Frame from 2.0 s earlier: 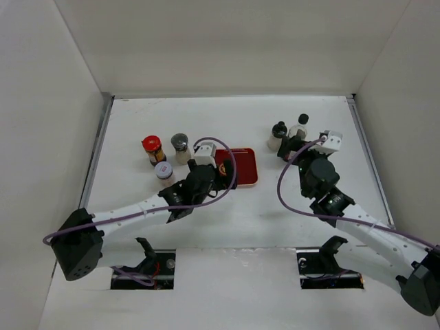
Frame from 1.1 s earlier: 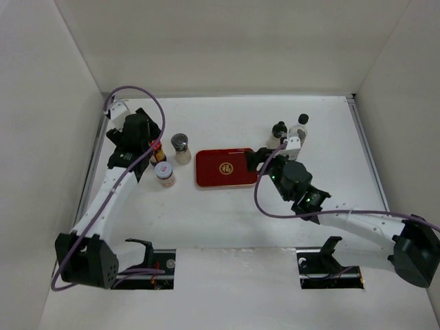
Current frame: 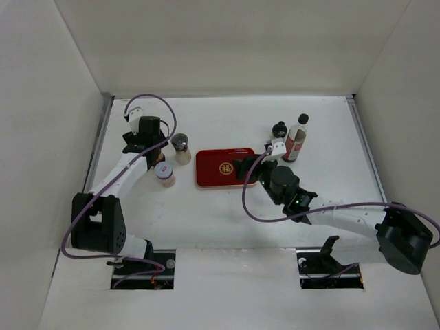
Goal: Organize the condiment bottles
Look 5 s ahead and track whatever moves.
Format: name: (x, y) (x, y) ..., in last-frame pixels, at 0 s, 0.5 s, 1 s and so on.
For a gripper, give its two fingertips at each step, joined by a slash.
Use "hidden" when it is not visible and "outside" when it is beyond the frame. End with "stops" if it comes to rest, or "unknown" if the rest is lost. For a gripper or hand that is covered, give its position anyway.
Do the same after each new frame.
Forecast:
red-lidded sauce jar: (154, 151) (169, 100) (207, 133) (225, 150) (228, 153) stops
robot's left gripper: (142, 148)/(157, 140) (158, 100)/(177, 93) (208, 128)/(226, 127) (217, 136)/(234, 136) (218, 138)/(237, 138) (188, 121)/(212, 117) (168, 140)/(191, 136) (171, 142)/(191, 139) (172, 143)/(188, 140) (182, 140)/(198, 138) (197, 146)/(213, 146)
robot's right gripper: (234, 159)/(253, 154) (242, 155)/(262, 152) (263, 147)/(282, 150) (268, 146)/(287, 150) (269, 145)/(287, 149) (269, 145)/(288, 149) (267, 147)/(286, 151) stops

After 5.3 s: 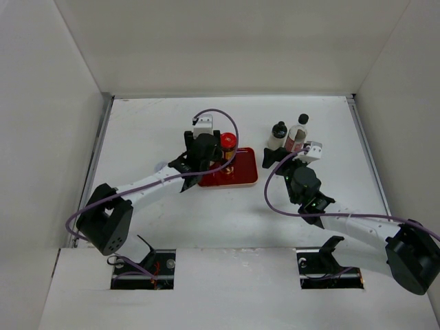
white bottle with black cap: (277, 136) (277, 136) (277, 136) (277, 136) (277, 136) (276, 136) (272, 135) (265, 137) (250, 144) (246, 149) (246, 151)
robot's left gripper: (199, 144)/(215, 144) (193, 149)/(217, 149) (189, 163)/(210, 162) (192, 174)/(211, 175) (192, 174)/(210, 175) (193, 174)/(211, 176) (193, 174)/(211, 176) (194, 174)/(212, 176) (194, 174)/(212, 175) (192, 174)/(210, 176) (183, 170)/(205, 169)
robot's right gripper: (266, 148)/(286, 152) (266, 149)/(283, 152) (256, 129)/(263, 130) (261, 118)/(278, 117) (269, 124)/(286, 122) (273, 123)/(286, 122) (269, 123)/(275, 124) (268, 124)/(274, 124) (244, 128)/(250, 127) (244, 140)/(251, 139) (242, 139)/(263, 139)

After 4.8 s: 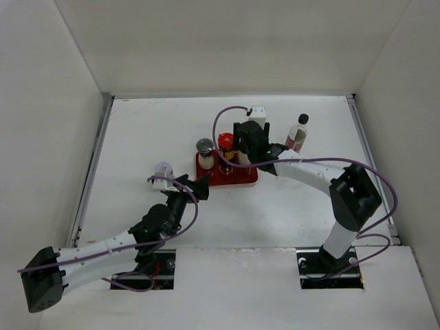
small white-lidded jar: (164, 174) hidden hidden hidden hidden hidden hidden hidden hidden hidden (215, 172)
robot's left gripper: (187, 173)/(207, 173) (167, 165)/(192, 160) (152, 173)/(177, 166) (152, 170)/(175, 163) (155, 172)/(173, 166) (157, 172)/(173, 168) (195, 163)/(212, 163) (210, 162)/(227, 163) (207, 167)/(223, 168) (189, 165)/(214, 164) (170, 172)/(193, 166)
robot's right gripper: (238, 139)/(256, 138) (258, 145)/(264, 145) (248, 157)/(267, 156) (248, 156)/(266, 155) (248, 156)/(266, 155) (248, 156)/(266, 155) (249, 155)/(268, 154) (252, 155)/(270, 154) (260, 152)/(270, 152) (287, 117)/(311, 122) (291, 115)/(315, 120)

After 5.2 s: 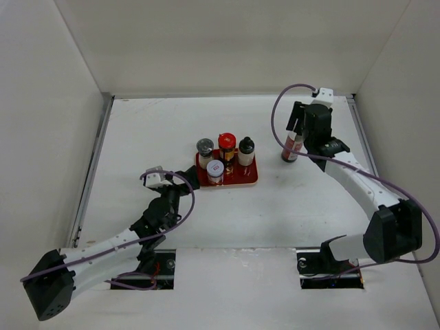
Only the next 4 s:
tall clear bottle with red label: (296, 139) (295, 139) (294, 139) (283, 143) (267, 150) (250, 156) (242, 158) (238, 160) (238, 160)
robot's left gripper: (171, 170)/(194, 165) (172, 170)/(194, 165) (172, 171)/(195, 165) (173, 171)/(195, 165) (172, 172)/(194, 166) (169, 172)/(191, 165) (168, 172)/(190, 165) (169, 172)/(192, 165) (163, 166)/(188, 156)
robot's right gripper: (293, 117)/(311, 120) (296, 113)/(305, 115) (294, 113)/(308, 116) (298, 115)/(306, 116) (274, 119)/(283, 119) (245, 132)/(253, 131) (232, 136)/(241, 134) (237, 132)/(261, 129) (280, 144)/(301, 151)

